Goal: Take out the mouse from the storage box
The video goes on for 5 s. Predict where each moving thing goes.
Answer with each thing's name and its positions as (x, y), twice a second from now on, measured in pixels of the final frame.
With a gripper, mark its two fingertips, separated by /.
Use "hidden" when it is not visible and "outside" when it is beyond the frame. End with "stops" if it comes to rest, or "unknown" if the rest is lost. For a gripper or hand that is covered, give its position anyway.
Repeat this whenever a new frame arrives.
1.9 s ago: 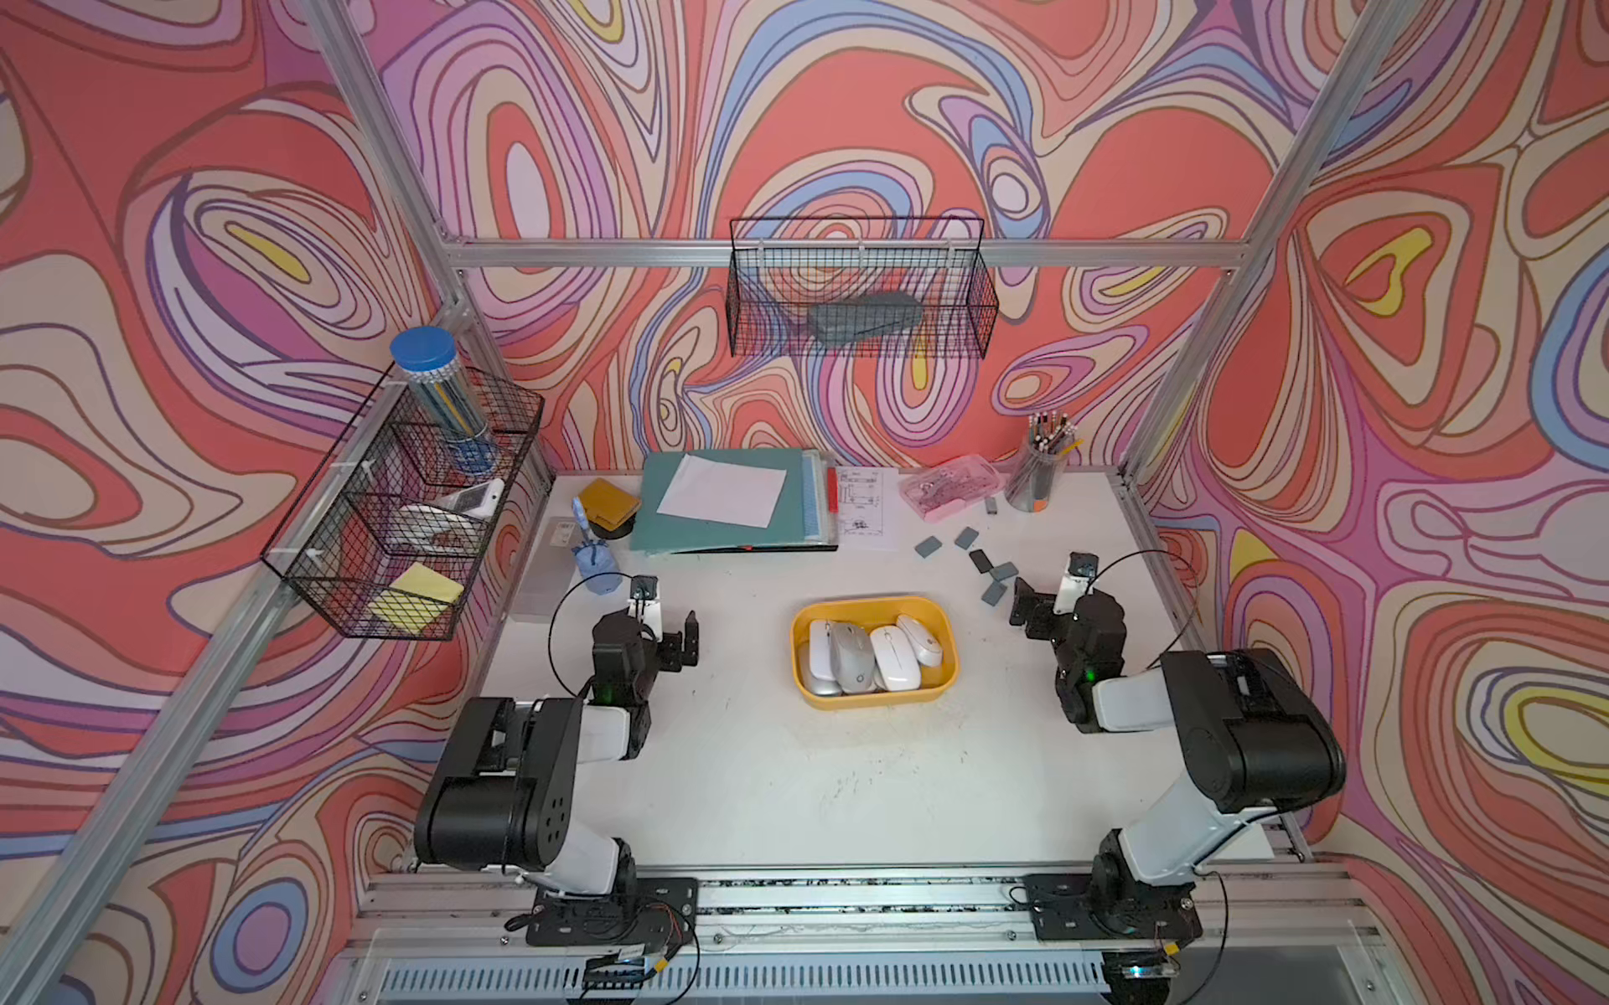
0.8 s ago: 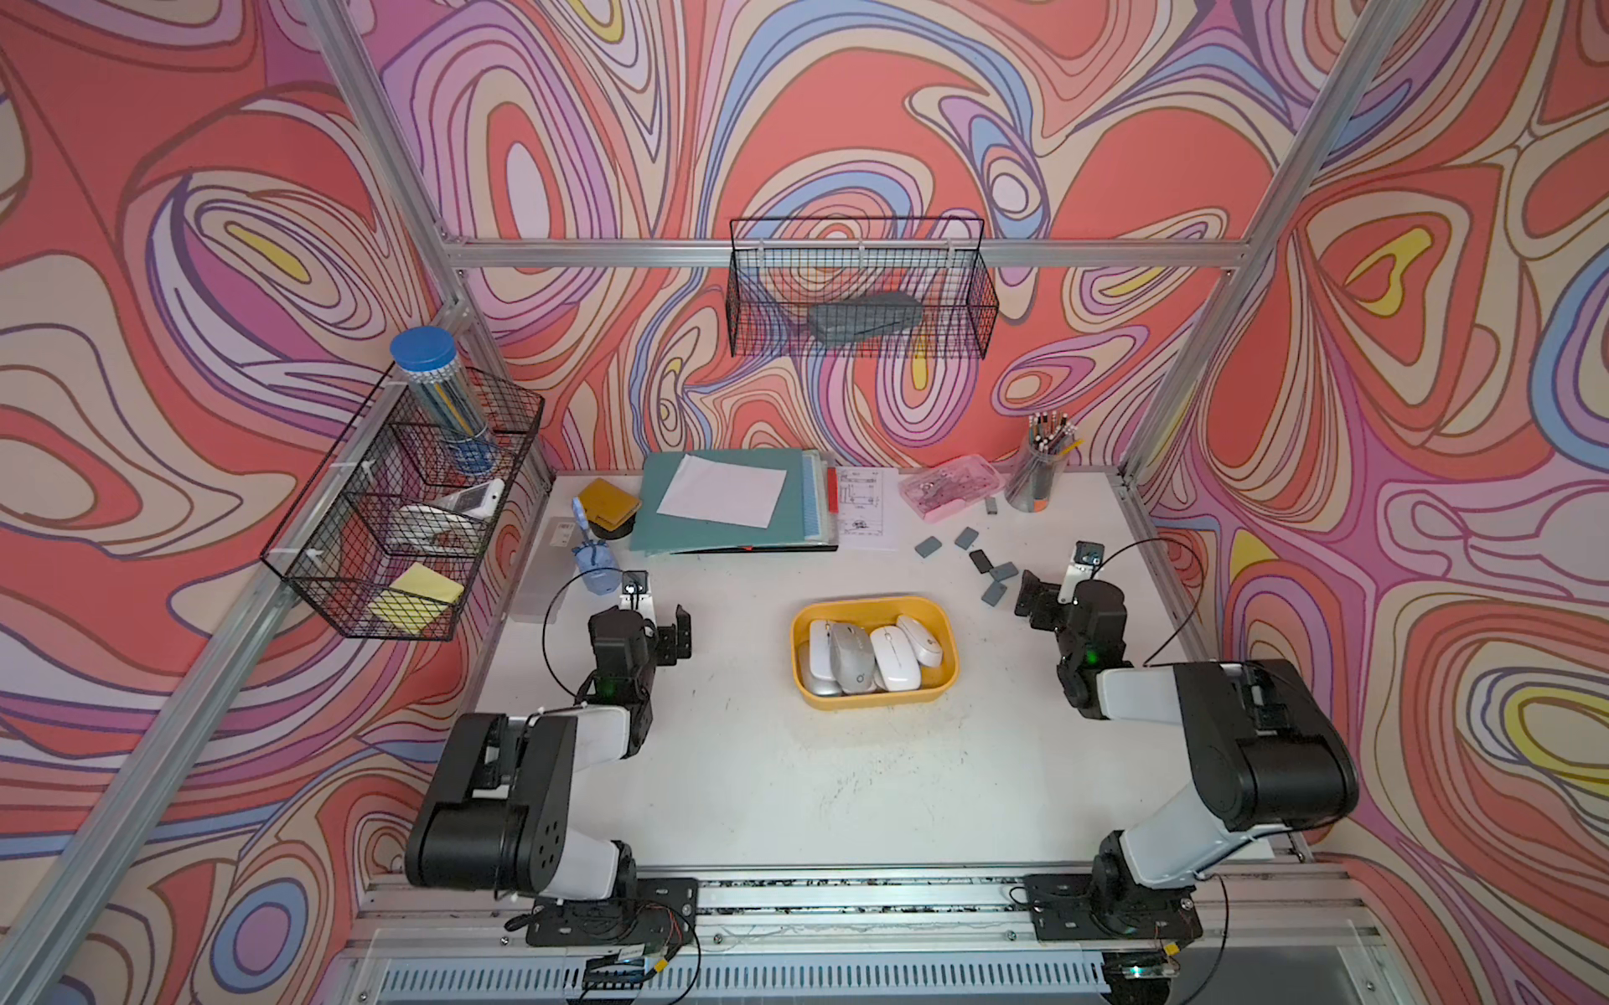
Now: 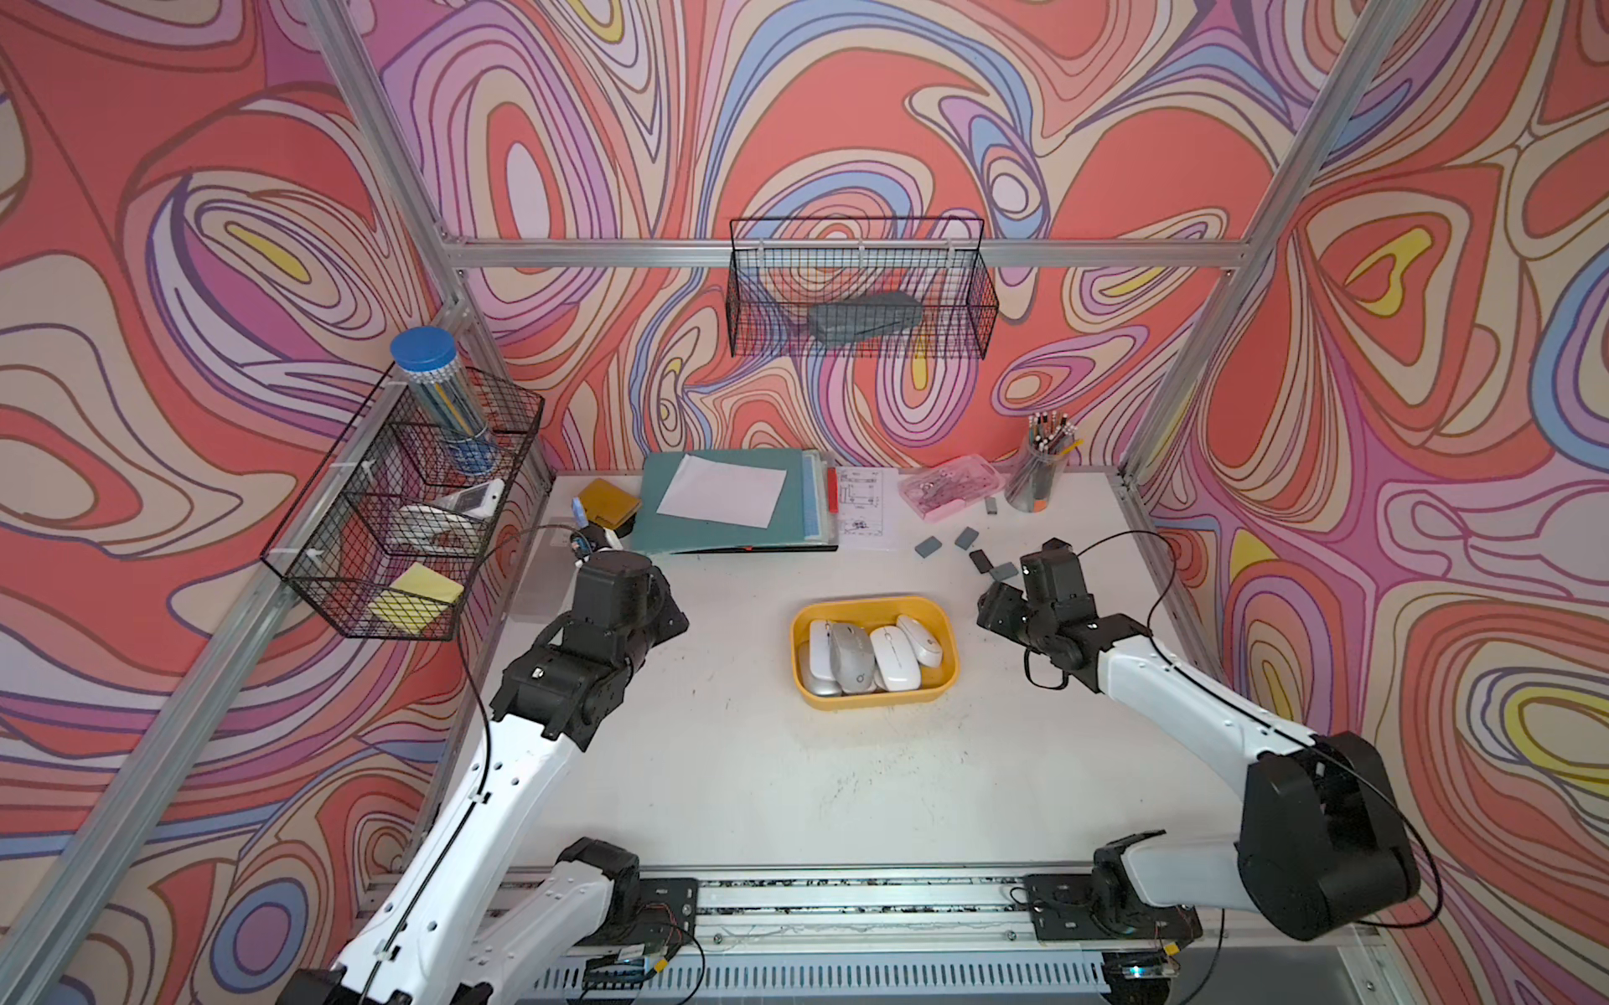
robot's left gripper: (654, 596)/(657, 594) (777, 620)/(785, 622) (803, 650)/(858, 665) (825, 660)/(889, 672) (816, 653)/(874, 661) (817, 654)/(864, 661) (809, 640)/(865, 655) (828, 613)/(884, 642) (821, 627)/(871, 660) (826, 639)/(864, 666) (826, 641)/(856, 663)
robot's right gripper: (984, 602)/(1021, 618) (996, 610)/(1034, 623) (998, 613)/(1050, 632) (996, 619)/(1050, 637) stops

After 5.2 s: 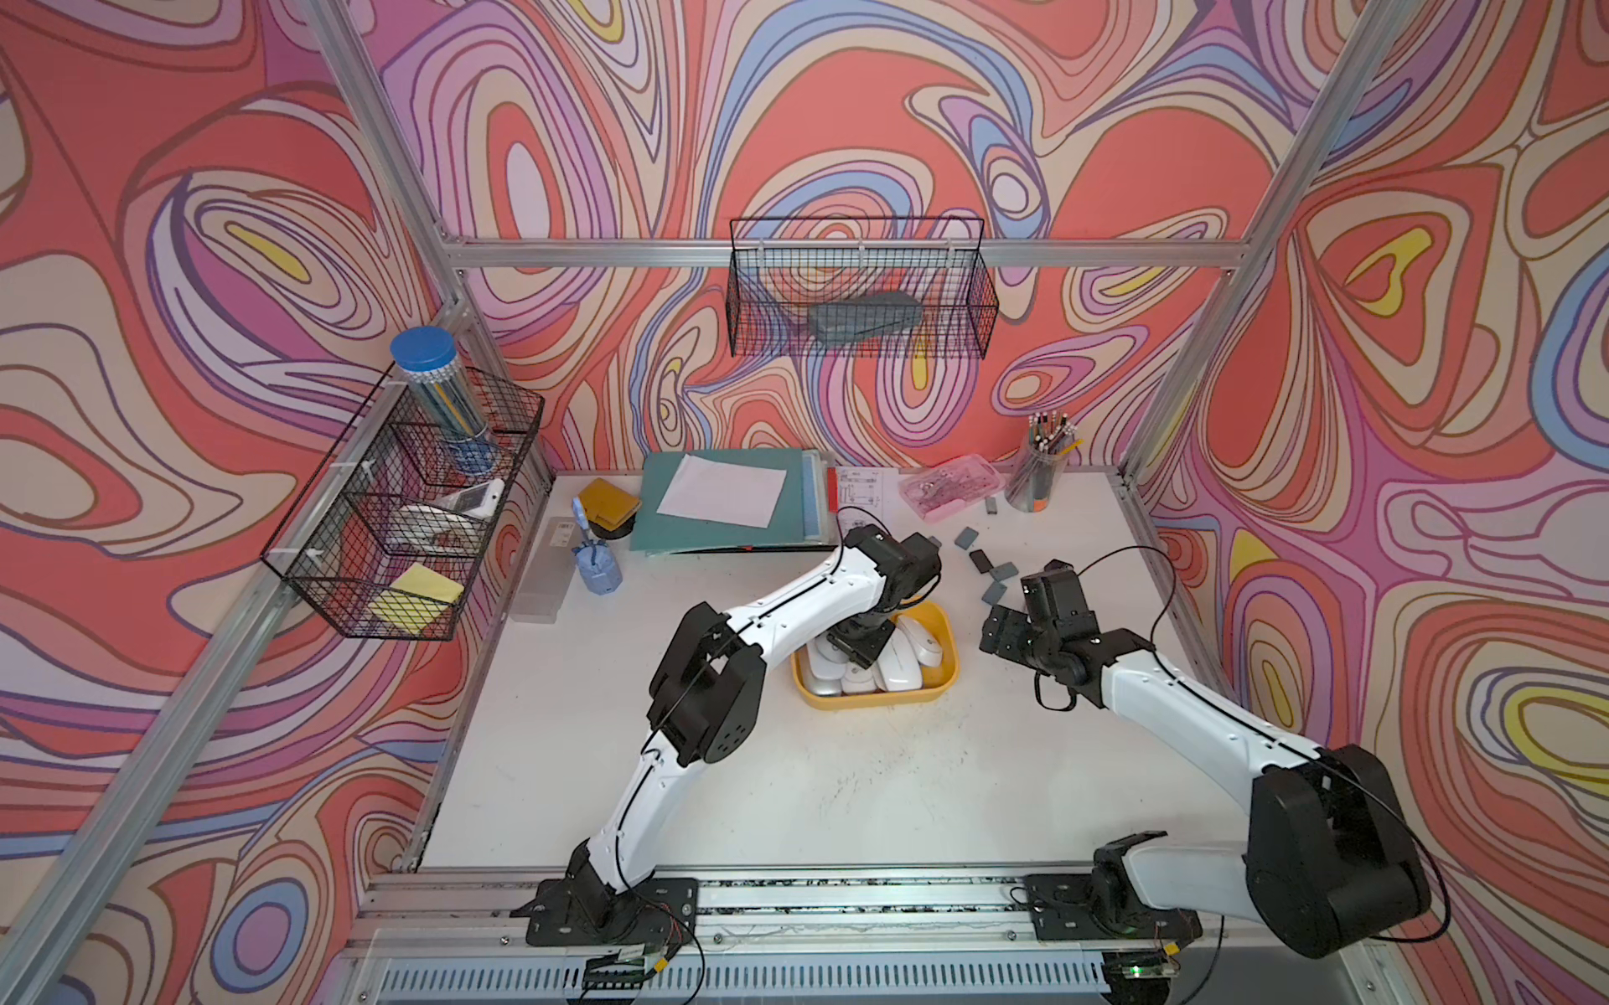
gray mouse: (845, 646) hidden (734, 673) stops
robot's left gripper: (821, 636)/(854, 658) (755, 635)/(794, 652) (711, 671)/(751, 672) (713, 692)/(752, 691) (685, 693)/(749, 685) (642, 646)/(715, 630) (646, 649)/(720, 636) (649, 649)/(722, 637) (651, 650)/(723, 638) stops
robot's right gripper: (987, 628)/(1040, 646) (985, 627)/(1037, 645) (984, 628)/(1035, 646) (981, 631)/(1031, 648) (937, 625)/(988, 634) (819, 653)/(869, 644) (802, 657)/(850, 647) (815, 655)/(848, 648) (834, 622)/(871, 615) (972, 634)/(1011, 637) (981, 673)/(1018, 677)

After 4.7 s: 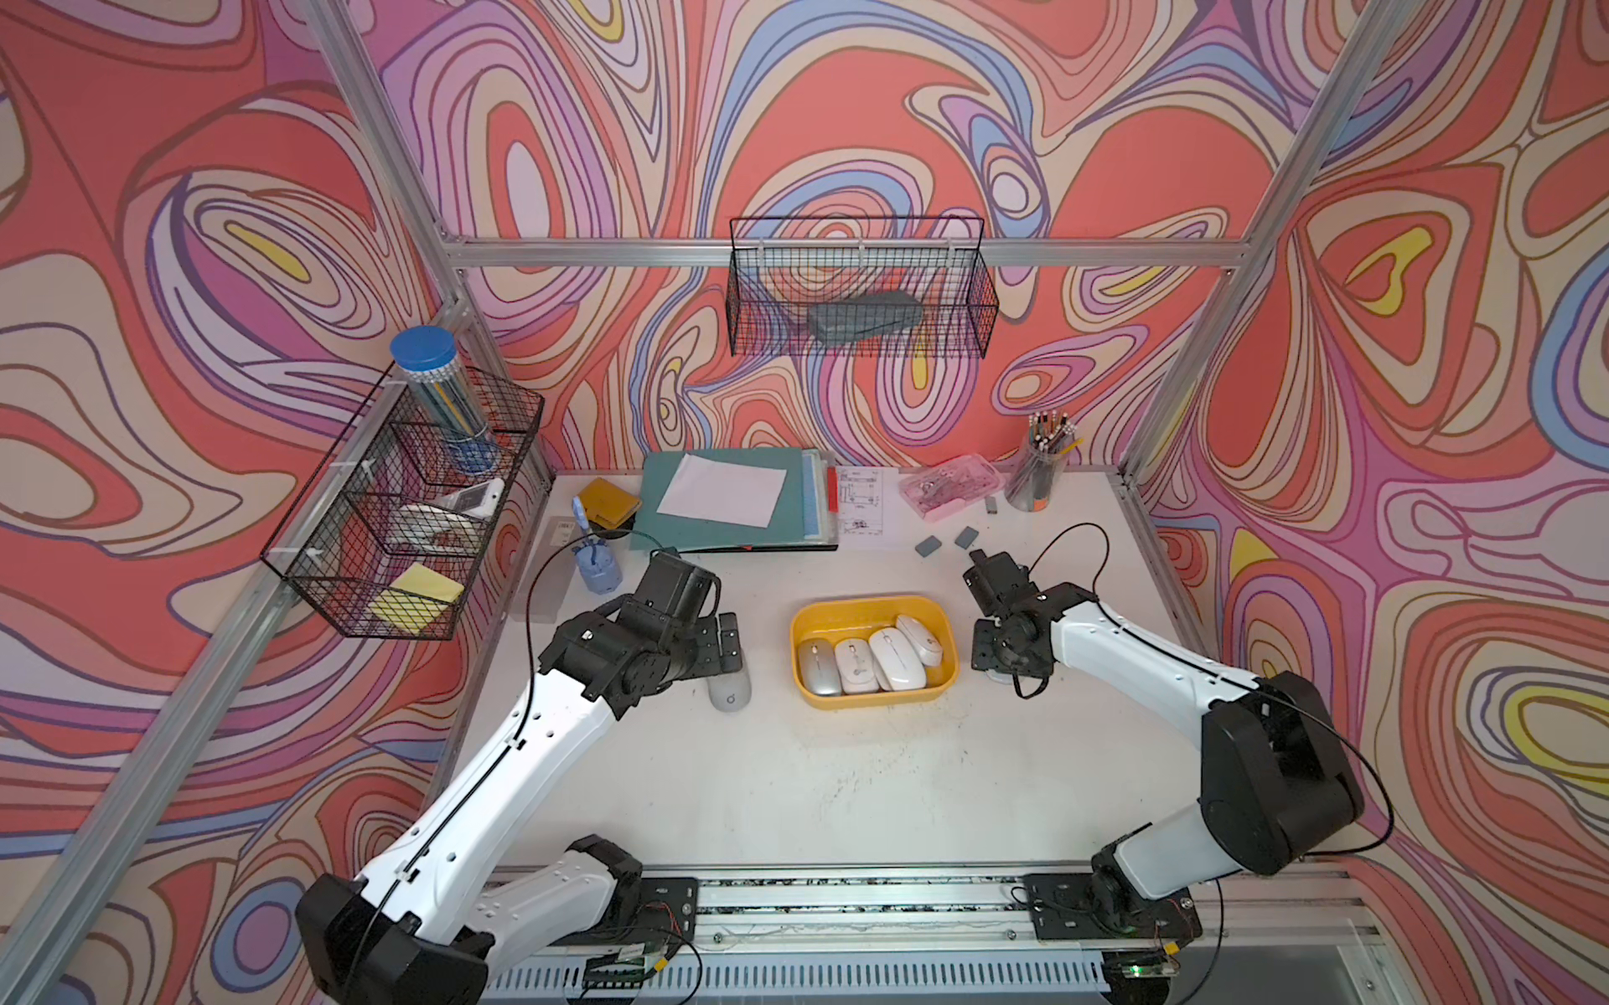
rounded white mouse: (895, 658) (895, 658) (895, 658) (895, 658) (895, 658) (895, 658) hidden (1056, 651) (1061, 664) stops
robot's right gripper: (984, 655)/(1023, 660) (980, 675)/(1019, 680) (982, 684)/(1031, 692) (884, 654)/(935, 649) (869, 671)/(918, 660) (870, 667)/(906, 657) (921, 615)/(962, 612) (1049, 627)/(1089, 640) (1046, 676)/(1086, 690) (1039, 669)/(1087, 686) (896, 620)/(942, 621)

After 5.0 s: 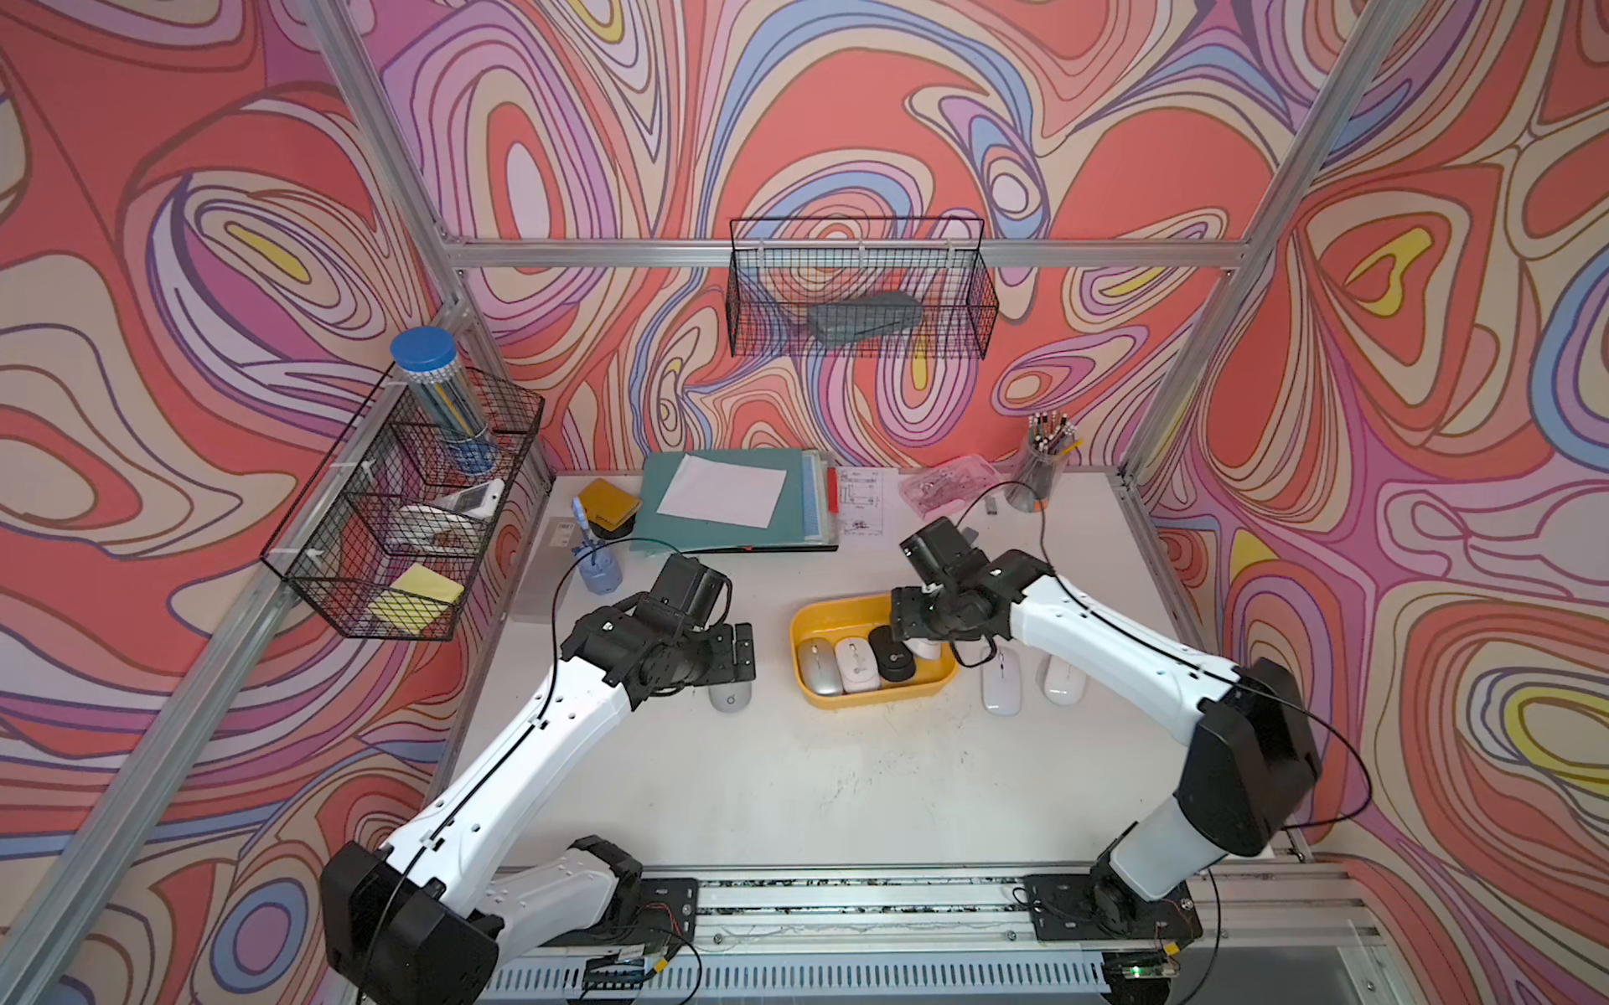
white mouse with orange wheel: (857, 663) (857, 663) hidden hidden hidden (900, 641) hidden hidden (935, 764) stops
robot's right gripper: (896, 620)/(941, 621) (835, 662)/(879, 657) (850, 688)/(895, 681) (849, 684)/(887, 679) (844, 673)/(879, 669) (845, 639)/(882, 635) (914, 695)/(955, 696) (923, 774)/(965, 774) (913, 781)/(971, 780) (855, 679)/(907, 673) (865, 667)/(912, 658)

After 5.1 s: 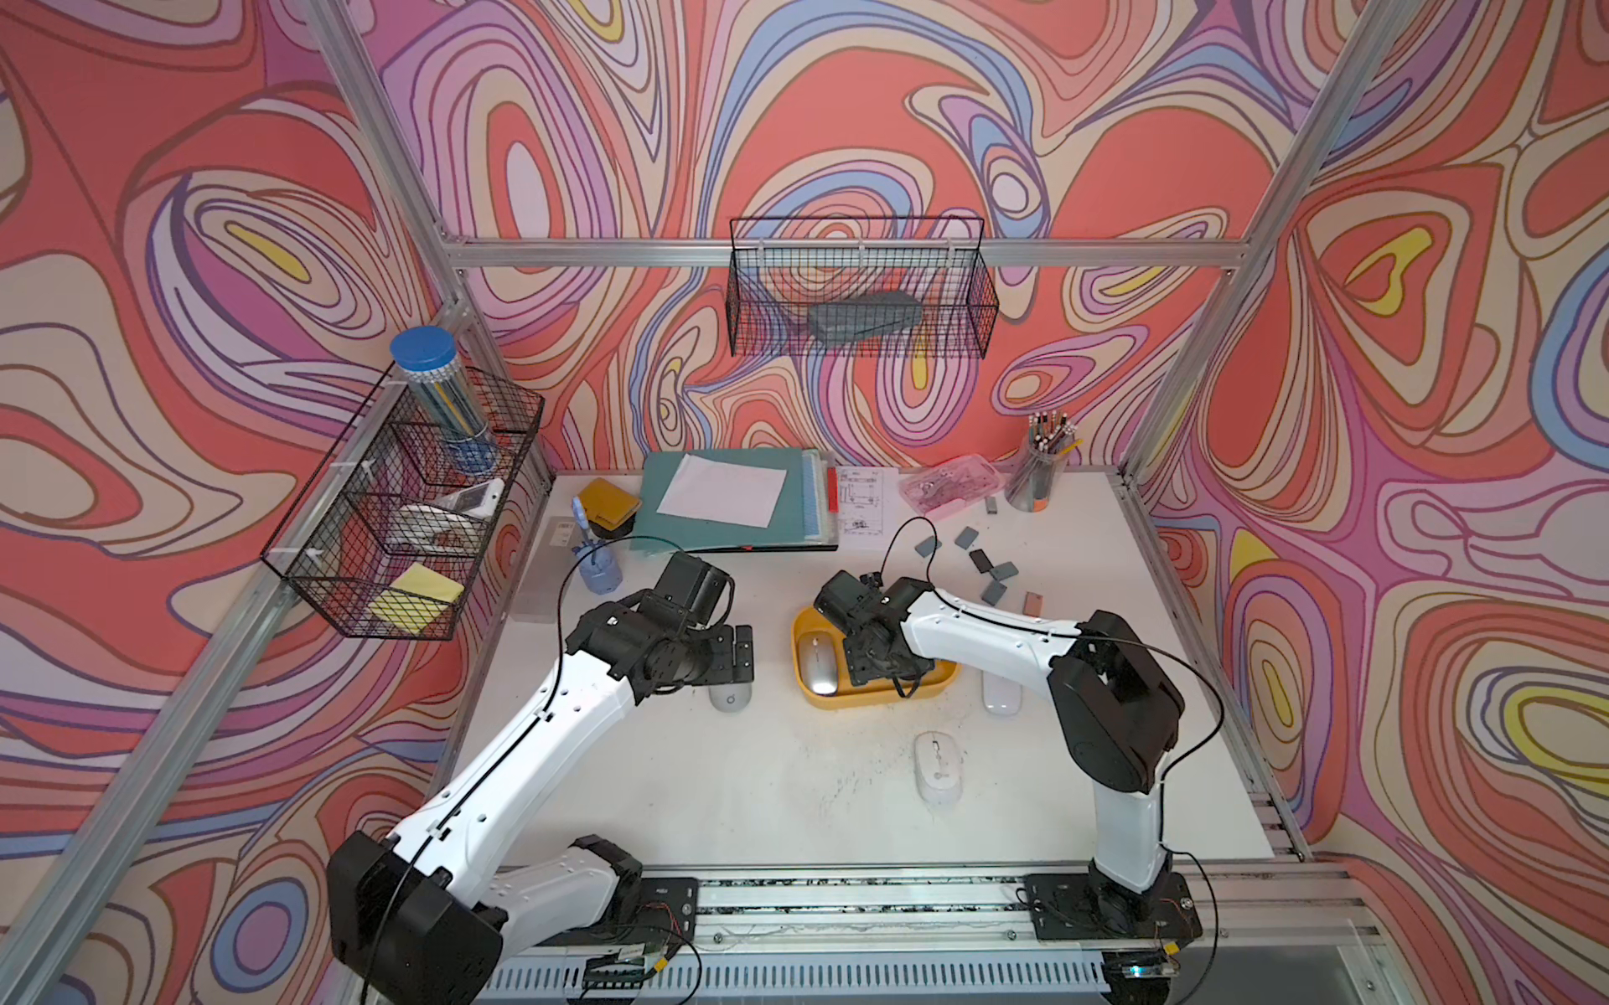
robot's right gripper: (866, 666)/(913, 657) (870, 658)/(915, 648) (841, 649)/(884, 643) (842, 652)/(889, 645) (846, 653)/(883, 647) (852, 642)/(887, 638) (829, 688)/(868, 681) (849, 781)/(888, 774) (842, 782)/(900, 771) (875, 646)/(934, 638) (883, 623)/(934, 612)

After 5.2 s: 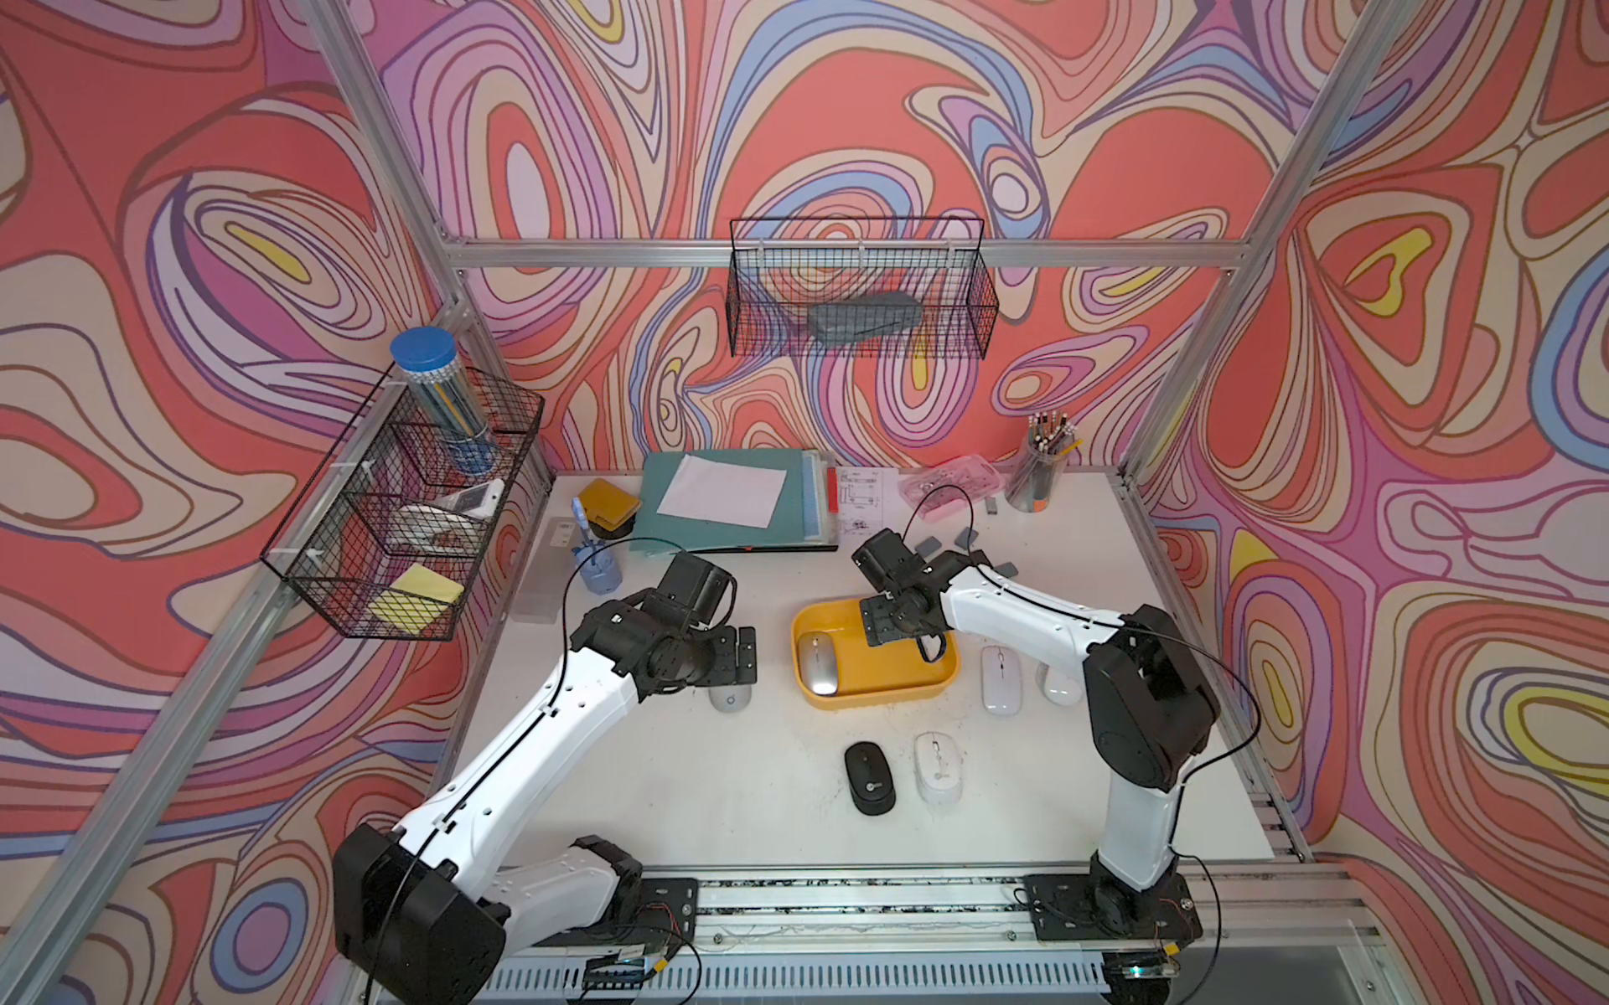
robot's right gripper: (877, 625)/(928, 614) (868, 625)/(916, 618) (881, 623)/(930, 616) (887, 639)/(936, 630) (861, 637)/(914, 631) (866, 643)/(918, 662) (864, 630)/(912, 653) (880, 637)/(908, 650) (875, 610)/(909, 622) (945, 665)/(984, 678) (787, 759)/(827, 750)

